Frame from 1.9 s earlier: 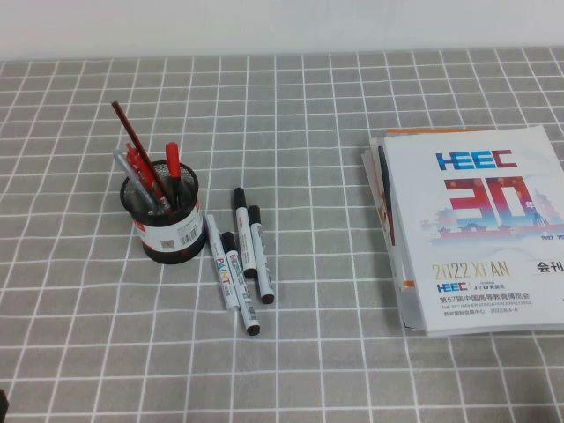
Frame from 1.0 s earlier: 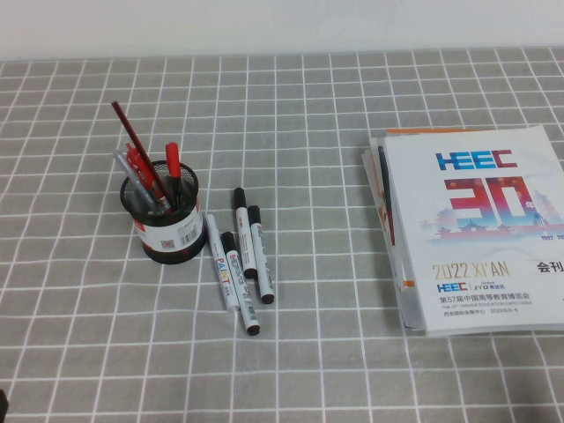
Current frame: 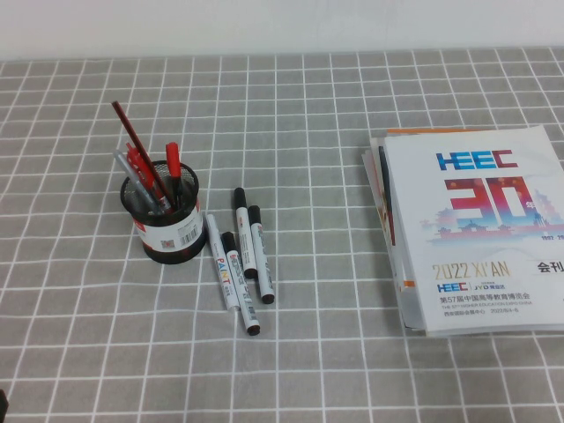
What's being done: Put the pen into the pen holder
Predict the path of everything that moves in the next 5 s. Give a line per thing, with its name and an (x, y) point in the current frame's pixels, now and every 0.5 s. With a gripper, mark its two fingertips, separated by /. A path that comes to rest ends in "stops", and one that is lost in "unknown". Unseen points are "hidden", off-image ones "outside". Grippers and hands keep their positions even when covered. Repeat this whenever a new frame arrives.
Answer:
robot's right gripper: outside outside (441, 252)/(441, 252) (347, 237)/(347, 237) (316, 269)/(316, 269) (280, 251)/(299, 243) (273, 257)/(286, 247) (227, 200)/(234, 196) (246, 195)/(253, 193) (248, 203)/(258, 199) (247, 233)/(265, 226)

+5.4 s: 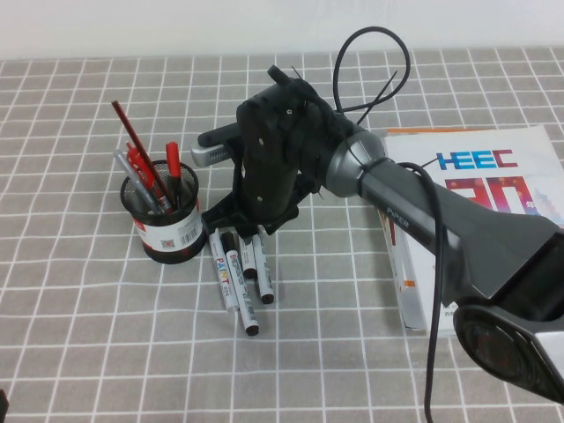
white marker with black cap: (261, 255) (273, 245) (285, 234) (335, 139) (365, 116) (338, 123) (254, 125) (170, 123) (138, 125) (145, 175) (146, 186)
robot's right gripper: (247, 237)/(265, 231) (261, 234)/(274, 230) (270, 223)/(278, 221) (316, 94)/(325, 92) (352, 90)/(362, 88) (329, 103)/(337, 102) (209, 118)/(213, 108) (155, 102)/(158, 95) (117, 112)/(121, 105) (124, 144)/(137, 126) (197, 8)/(197, 8)

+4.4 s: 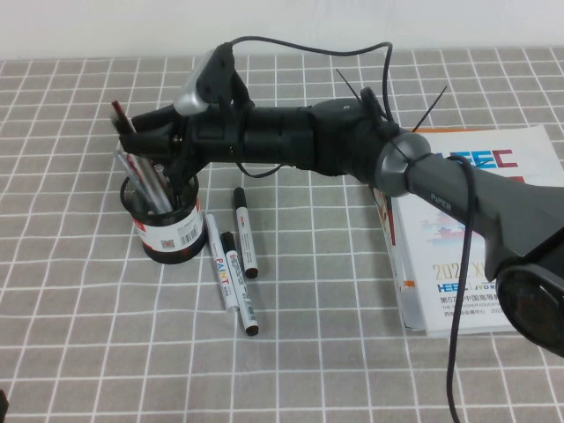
white marker with black cap: (144, 173) (146, 184) (147, 195) stops
robot's right gripper: (127, 141)/(136, 129) (163, 49)/(165, 47) (290, 61)/(290, 61) (421, 29)/(422, 28) outside outside outside outside stops

